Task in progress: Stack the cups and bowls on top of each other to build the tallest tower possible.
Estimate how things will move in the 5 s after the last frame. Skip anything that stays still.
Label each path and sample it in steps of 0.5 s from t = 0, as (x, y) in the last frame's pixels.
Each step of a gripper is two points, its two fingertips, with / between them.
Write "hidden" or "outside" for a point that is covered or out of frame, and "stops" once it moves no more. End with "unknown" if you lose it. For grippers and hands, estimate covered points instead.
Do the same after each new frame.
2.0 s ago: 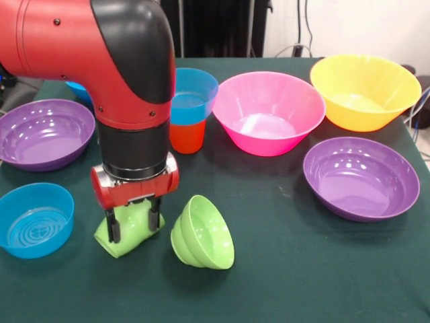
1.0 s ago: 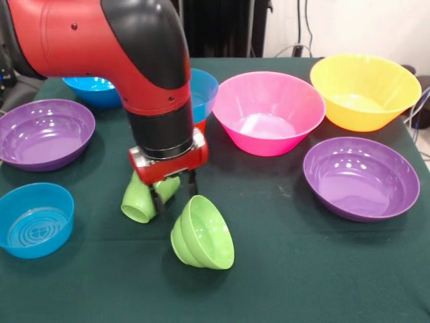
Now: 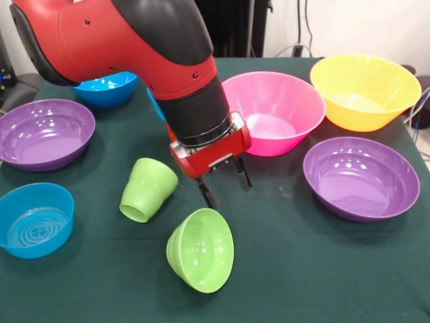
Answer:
gripper: (246, 189)/(222, 203) (261, 173)/(239, 186) (251, 150)/(230, 163) (240, 142)/(217, 154) (244, 136)/(219, 149) (230, 137)/(204, 149) (214, 154)/(185, 165) (200, 167)/(170, 177) (179, 179)/(150, 189) (172, 186)/(146, 196) (178, 190)/(153, 200)

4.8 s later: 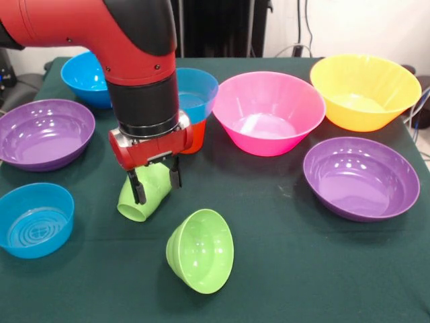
green cup: (146, 189) (146, 189) (146, 189) (146, 189) (146, 189) (146, 189) (144, 184) (142, 180) stops
gripper: (175, 188)/(149, 198) (179, 194)/(154, 204) (165, 198)/(139, 208) (163, 198)/(136, 208) (153, 199)/(128, 208) (148, 201)/(122, 209) (136, 197)/(111, 205) (120, 186)/(94, 193) (96, 171)/(68, 177) (102, 170)/(73, 176) (126, 167)/(98, 173)

